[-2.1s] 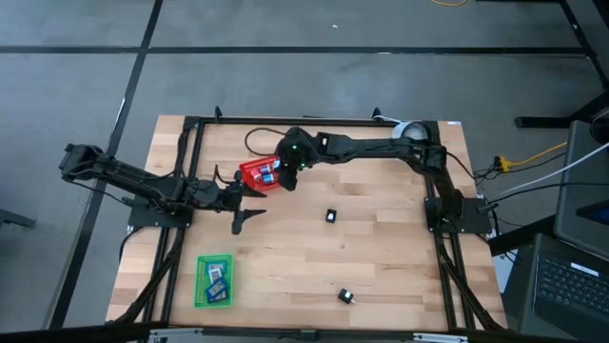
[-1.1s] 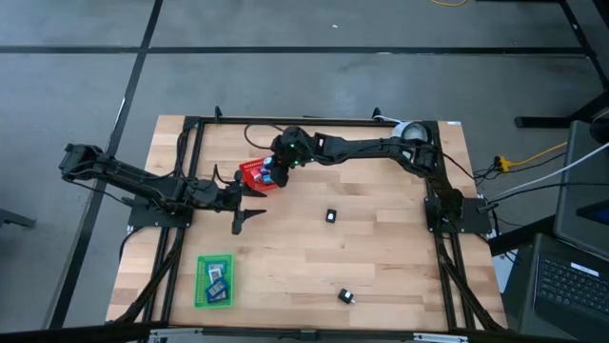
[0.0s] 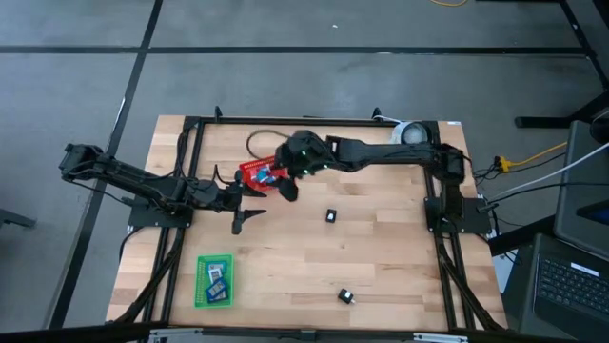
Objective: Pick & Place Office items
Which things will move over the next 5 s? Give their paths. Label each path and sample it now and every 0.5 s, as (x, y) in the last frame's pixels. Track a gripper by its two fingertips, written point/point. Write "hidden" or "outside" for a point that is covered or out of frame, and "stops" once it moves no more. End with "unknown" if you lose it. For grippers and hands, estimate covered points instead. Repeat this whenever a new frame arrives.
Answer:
robot's left gripper: (268, 197)/(268, 210) (269, 198)/(269, 212) (273, 200)/(273, 214) (274, 206)/(272, 219) (274, 210)/(271, 224) (274, 211)/(271, 225) (273, 212)/(270, 225) (273, 212)/(269, 226) (272, 213)/(269, 226) (273, 209)/(271, 222) (261, 186)/(262, 201)
robot's right gripper: (266, 186)/(269, 171) (311, 217)/(319, 202) (328, 215)/(344, 212) (318, 208)/(332, 210) (323, 213)/(338, 216) (327, 217)/(342, 220) (329, 220)/(342, 221) (335, 215)/(349, 214) (333, 215)/(346, 212) (328, 213)/(336, 211) (295, 196)/(302, 194)

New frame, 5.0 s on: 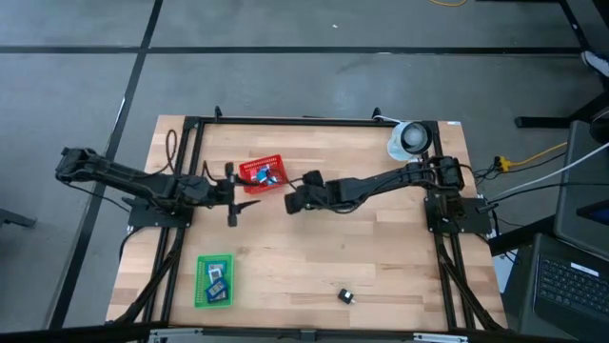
robot's right gripper: (295, 196)/(302, 194) (278, 162)/(285, 160) (266, 163)/(272, 161) (255, 160)/(265, 156) (252, 161)/(265, 155) (283, 209)/(296, 201) (309, 277)/(320, 265) (325, 297)/(336, 284) (337, 302)/(348, 289) stops

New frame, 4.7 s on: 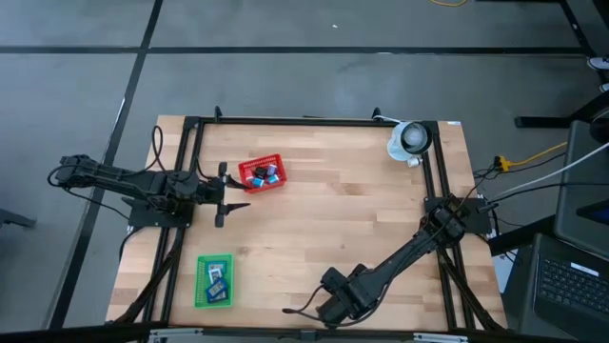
robot's left gripper: (252, 189)/(251, 203) (252, 189)/(251, 203) (252, 189)/(251, 203) (250, 188)/(249, 203) (232, 177)/(232, 192) (237, 180)/(237, 194) (239, 186)/(238, 201) stops
robot's right gripper: (337, 303)/(347, 290) (337, 302)/(347, 291) (338, 297)/(344, 290) (312, 267)/(317, 260) (276, 228)/(281, 221) (261, 184)/(267, 177) (255, 167)/(260, 161) (249, 169)/(254, 162) (254, 164)/(259, 158) (250, 169)/(262, 156) (240, 198)/(241, 179)

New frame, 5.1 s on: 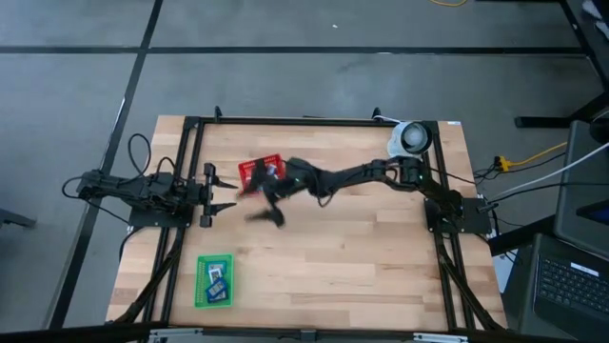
robot's left gripper: (239, 189)/(238, 204) (240, 187)/(240, 201) (238, 176)/(240, 190) (239, 171)/(241, 185) (239, 172)/(241, 186) (239, 171)/(241, 185) (238, 169)/(241, 182) (236, 164)/(240, 177) (238, 169)/(241, 182) (238, 170)/(241, 182) (242, 190)/(240, 203)
robot's right gripper: (243, 216)/(235, 195) (313, 228)/(307, 203) (353, 229)/(347, 205) (370, 221)/(366, 196) (376, 221)/(372, 198) (383, 218)/(380, 195) (386, 219)/(382, 196) (382, 217)/(379, 193) stops

